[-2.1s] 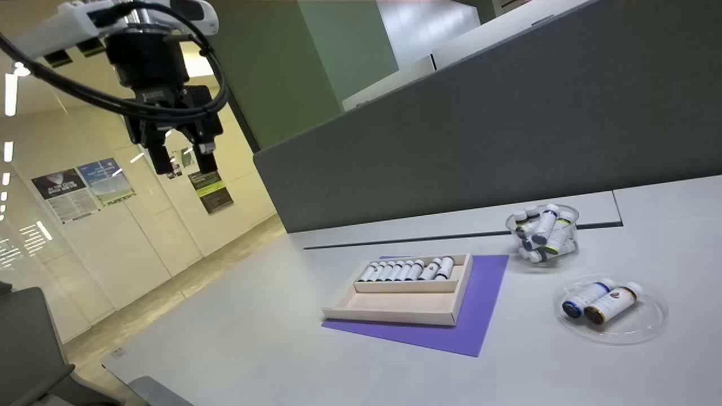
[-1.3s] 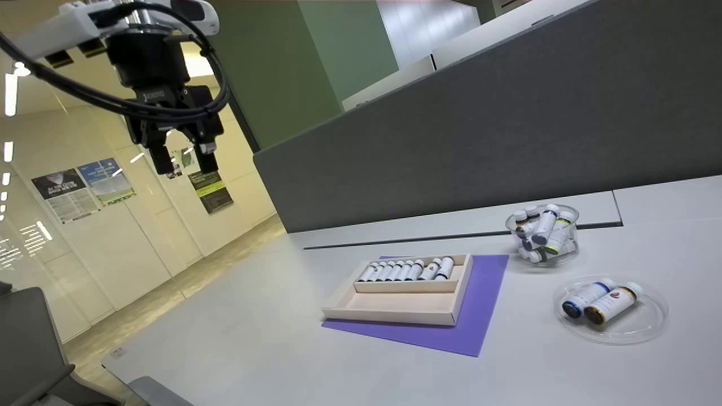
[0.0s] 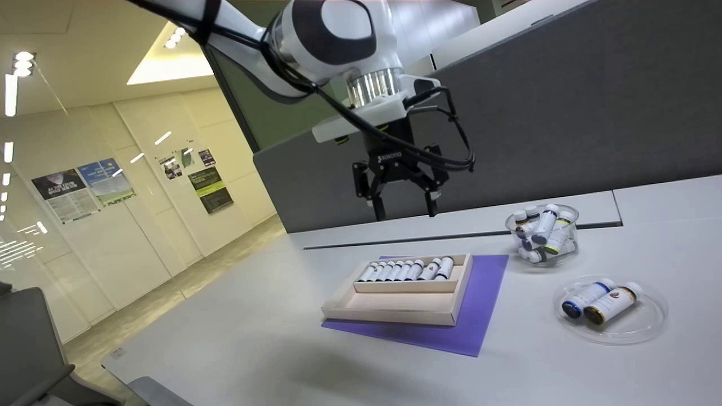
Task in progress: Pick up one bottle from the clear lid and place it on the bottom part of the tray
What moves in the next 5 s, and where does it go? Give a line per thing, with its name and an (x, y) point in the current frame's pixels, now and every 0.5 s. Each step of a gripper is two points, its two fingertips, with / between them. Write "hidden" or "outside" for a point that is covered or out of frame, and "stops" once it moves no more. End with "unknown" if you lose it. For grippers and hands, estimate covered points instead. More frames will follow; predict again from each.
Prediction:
white bottle with blue label: (588, 298) (588, 298) (588, 298) (588, 298) (588, 298) (588, 298) (587, 298) (581, 296) (576, 294) (568, 290) (551, 284)
white bottle with yellow label: (613, 303) (613, 303) (613, 303) (613, 303) (613, 303) (613, 303) (612, 303) (605, 301) (598, 299) (587, 296) (567, 291)
clear round plastic lid: (610, 309) (610, 309) (610, 309) (610, 309) (610, 309) (610, 309) (610, 309) (607, 309) (607, 309) (600, 308) (580, 302)
gripper: (432, 215)/(384, 220) (430, 216)/(382, 220) (470, 210)/(420, 210) (591, 234)/(524, 219) (628, 249)/(557, 227) (627, 258)/(559, 235) (620, 287)/(558, 260) (623, 297)/(561, 269) (616, 293)/(556, 267) (601, 282)/(545, 259) (583, 284)/(531, 261)

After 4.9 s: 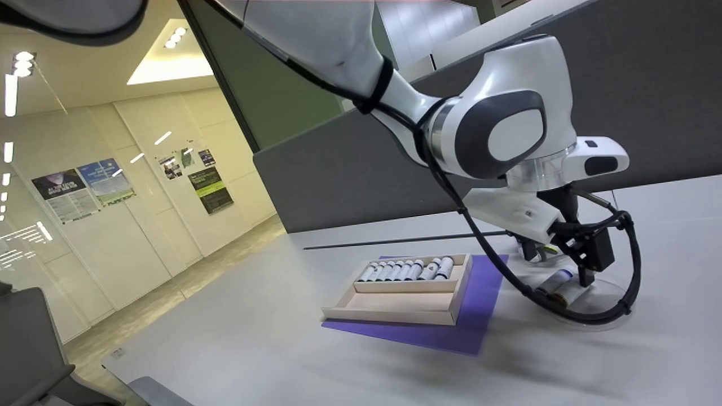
white bottle with blue label: (553, 285) (545, 280) (548, 284) (552, 286) (559, 289) (577, 297) (578, 294) (574, 287) (563, 277) (540, 261) (504, 283)
white bottle with yellow label: (570, 292) (561, 288) (565, 289) (570, 290) (581, 295) (613, 306) (613, 305) (604, 299) (599, 295) stops
clear round plastic lid: (583, 303) (572, 299) (573, 299) (573, 299) (571, 299) (595, 305) (607, 308) (616, 309) stops
gripper: (587, 282)/(534, 259) (575, 280)/(524, 259) (564, 270)/(514, 252) (556, 276)/(508, 257) (568, 284)/(517, 263) (602, 306)/(545, 279) (606, 305)/(560, 284) (590, 295)/(576, 289) (580, 287)/(568, 282) (555, 269)/(543, 265) (514, 289)/(504, 286)

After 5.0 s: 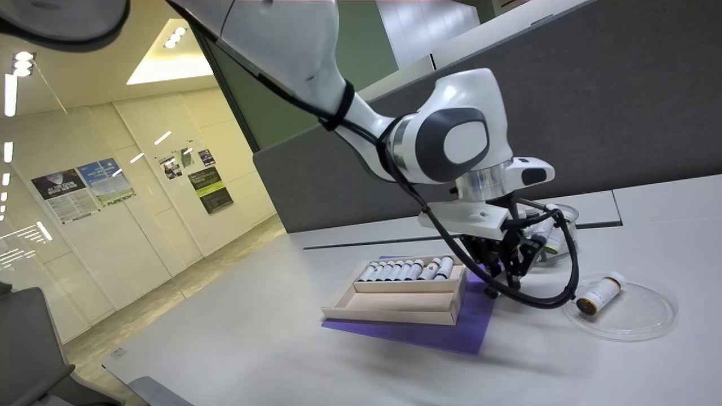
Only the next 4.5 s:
white bottle with blue label: (504, 283) (476, 261) (444, 253) (429, 261) (425, 267) (419, 279) (413, 290) (412, 292) (413, 294) (415, 298)
gripper: (514, 289)/(504, 286) (485, 266)/(475, 264) (452, 252)/(443, 251) (439, 264)/(430, 263) (439, 264)/(430, 263) (430, 279)/(421, 278) (422, 293)/(413, 292) (420, 294)/(412, 293) (421, 296)/(412, 295) (429, 292)/(400, 289)

